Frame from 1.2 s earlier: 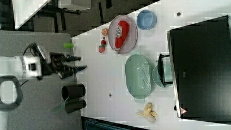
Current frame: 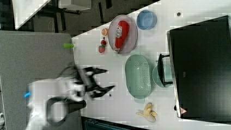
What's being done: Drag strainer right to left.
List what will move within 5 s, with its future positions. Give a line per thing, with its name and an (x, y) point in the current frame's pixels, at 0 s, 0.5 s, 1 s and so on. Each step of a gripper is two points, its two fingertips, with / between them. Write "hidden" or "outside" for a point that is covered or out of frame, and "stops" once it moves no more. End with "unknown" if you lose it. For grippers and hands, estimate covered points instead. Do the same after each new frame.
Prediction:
green oval strainer: (139, 77) (139, 77) (137, 77) (134, 76) (128, 78) (122, 80) (116, 81) (109, 80) (102, 79) (100, 80) (98, 80)
black robot gripper: (108, 71)/(115, 86) (129, 72)/(133, 87) (140, 73)/(141, 87) (134, 72)/(135, 86) (126, 74)/(127, 87) (119, 75)/(120, 88) (112, 76)/(113, 89) (106, 75)/(107, 87) (100, 74)/(101, 85) (100, 75)/(101, 86) (99, 76)/(100, 88)

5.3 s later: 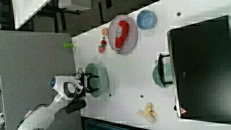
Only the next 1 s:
black robot gripper: (99, 77)/(100, 88) (81, 67)/(86, 81) (64, 59)/(73, 75)

